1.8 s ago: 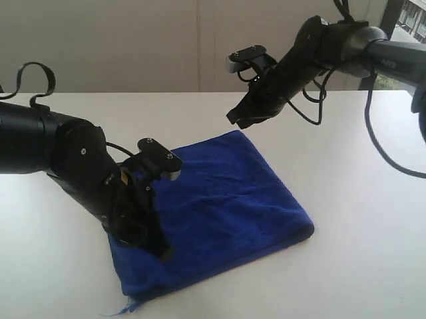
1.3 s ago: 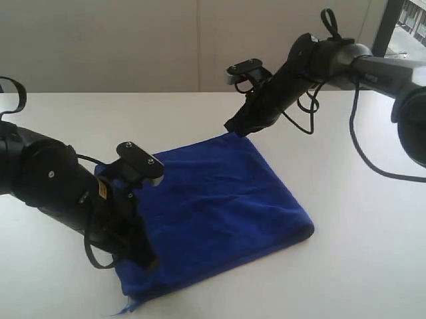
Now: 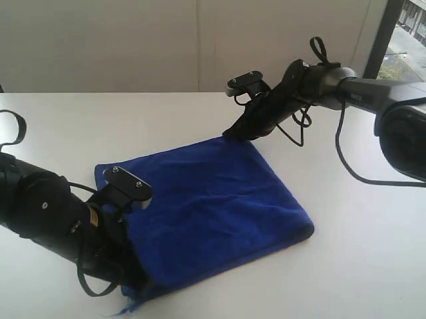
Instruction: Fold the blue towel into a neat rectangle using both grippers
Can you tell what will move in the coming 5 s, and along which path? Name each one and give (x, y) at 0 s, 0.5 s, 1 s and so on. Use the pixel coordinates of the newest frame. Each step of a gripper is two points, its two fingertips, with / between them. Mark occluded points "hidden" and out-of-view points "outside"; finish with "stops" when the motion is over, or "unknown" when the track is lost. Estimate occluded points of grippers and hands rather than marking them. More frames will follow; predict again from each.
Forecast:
blue towel: (200, 212) (200, 212) (200, 212) (199, 212) (196, 213) (196, 213) (196, 214) (196, 214) (191, 218) (186, 222) (185, 223)
robot's left gripper: (133, 268)/(135, 270) (127, 278)/(129, 280) (153, 268)/(155, 269) (149, 285)/(151, 287) (140, 298)/(142, 299) (151, 269)/(153, 271) (149, 195)/(151, 196) (146, 193)/(148, 194) (140, 201)/(142, 202) (137, 196)/(139, 197) (126, 189)/(128, 190)
robot's right gripper: (235, 139)/(235, 139) (236, 141)/(236, 141) (236, 140)/(236, 140) (235, 140)/(236, 140) (239, 138)/(239, 138) (235, 130)/(235, 130) (244, 138)/(244, 138) (277, 180)/(277, 180) (288, 232)/(288, 232) (278, 258)/(278, 258) (203, 235)/(203, 235)

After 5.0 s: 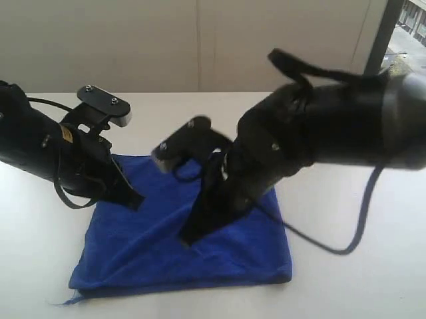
blue towel: (185, 223) (185, 223) (185, 223) (185, 223) (185, 223) (185, 223) (180, 224) (165, 223) stops
robot's left gripper: (126, 189)/(128, 190) (220, 199)/(244, 212) (220, 220)/(222, 221) (140, 170)/(142, 171) (137, 173)/(139, 174) (132, 176)/(134, 177) (136, 169)/(138, 169) (146, 155)/(148, 156) (147, 153)/(149, 154) (152, 128)/(153, 129) (207, 214)/(209, 215)
robot's right gripper: (203, 235)/(203, 235) (268, 130)/(272, 127) (256, 146)/(256, 146) (265, 160)/(265, 160) (262, 216)/(262, 216) (274, 247)/(274, 247) (262, 264)/(262, 264) (227, 300)/(227, 300) (222, 300)/(222, 300) (260, 184)/(260, 184) (258, 182)/(258, 182)

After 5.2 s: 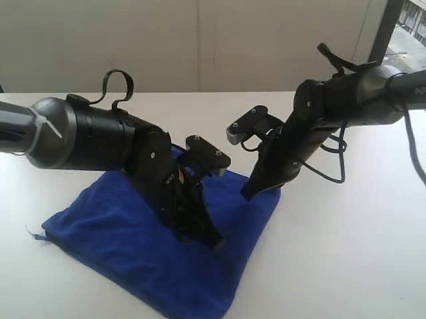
blue towel: (166, 225) (166, 225) (166, 225) (160, 219) (156, 217) (157, 221) (161, 227) (165, 232) stops
robot's left gripper: (199, 231)/(201, 232) (96, 197)/(98, 198) (95, 211)/(97, 212) (81, 199)/(83, 200) (90, 188)/(92, 189) (119, 176)/(121, 177) (138, 172)/(139, 173) (126, 172)/(128, 173) (124, 164)/(125, 166) (121, 130)/(123, 131) (113, 227)/(115, 228)
robot's right gripper: (257, 189)/(257, 189) (258, 195)/(258, 195) (260, 203)/(260, 203) (262, 211)/(262, 211) (258, 228)/(258, 228) (247, 261)/(247, 261) (232, 279)/(232, 279) (247, 289)/(247, 289) (245, 254)/(245, 254) (257, 138)/(257, 138) (222, 138)/(222, 138)

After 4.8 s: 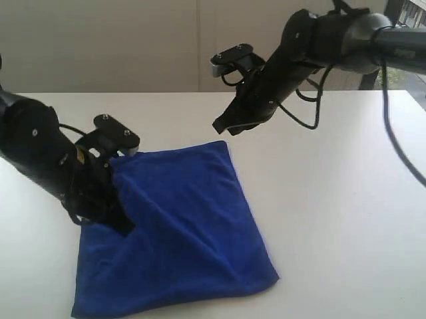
blue towel: (166, 233) (166, 233) (166, 233) (170, 230) (172, 228) (172, 228) (172, 228) (173, 226) (170, 224) stops
robot's left gripper: (116, 209)/(118, 210) (108, 247)/(110, 248) (107, 256)/(109, 257) (106, 269)/(108, 270) (108, 255)/(111, 255) (79, 169)/(81, 169) (97, 156)/(100, 156) (118, 180)/(120, 181) (124, 173)/(126, 174) stops
robot's right gripper: (230, 131)/(230, 131) (212, 143)/(212, 143) (207, 155)/(207, 155) (217, 152)/(217, 152) (216, 142)/(216, 142) (225, 145)/(225, 145) (246, 215)/(246, 215) (249, 238)/(249, 238) (244, 249)/(244, 249) (232, 254)/(232, 254) (236, 253)/(236, 253)

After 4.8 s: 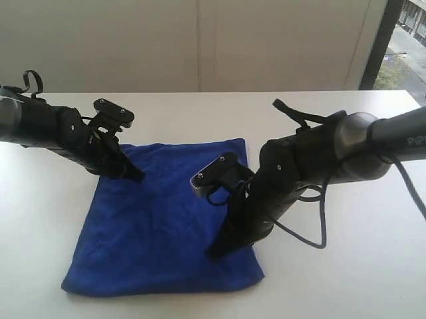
blue towel: (168, 223) (172, 225) (175, 228) (178, 231) stops
robot's left gripper: (126, 172)/(128, 172) (126, 172)/(127, 173) (122, 157)/(126, 159) (93, 140)/(119, 156) (102, 272)/(103, 303) (89, 257)/(90, 306) (93, 254)/(91, 303) (92, 266)/(88, 316) (91, 272)/outside (96, 262)/(90, 311) (95, 281)/(90, 315)
robot's right gripper: (234, 253)/(234, 253) (250, 257)/(250, 257) (248, 250)/(261, 239) (248, 202)/(271, 172) (264, 284)/(270, 239) (253, 298)/(250, 253) (253, 308)/(249, 260) (254, 308)/(249, 260) (253, 306)/(249, 259) (256, 314)/(252, 266) (259, 307)/(256, 280)

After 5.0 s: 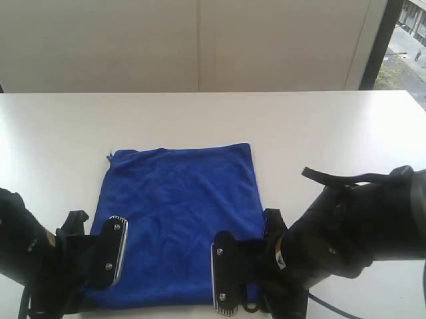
blue towel: (178, 231) (179, 232) (180, 233) (178, 231) (177, 220) (174, 214) (172, 211) (172, 204) (172, 197) stops
robot's left gripper: (95, 279)/(90, 317) (87, 295)/(87, 301) (83, 288)/(82, 294) (75, 285)/(73, 291) (88, 245)/(87, 251) (77, 218)/(77, 223) (89, 197)/(90, 202) (101, 164)/(102, 168) (105, 163)/(105, 167) (108, 171)/(109, 175) (107, 142)/(116, 184)
robot's right gripper: (258, 308)/(255, 277) (267, 295)/(267, 294) (280, 286)/(280, 285) (284, 284)/(284, 282) (275, 237)/(275, 235) (260, 213)/(260, 212) (252, 195)/(252, 193) (251, 175)/(251, 174) (250, 164)/(250, 163) (243, 172)/(243, 171) (237, 191)/(242, 157)

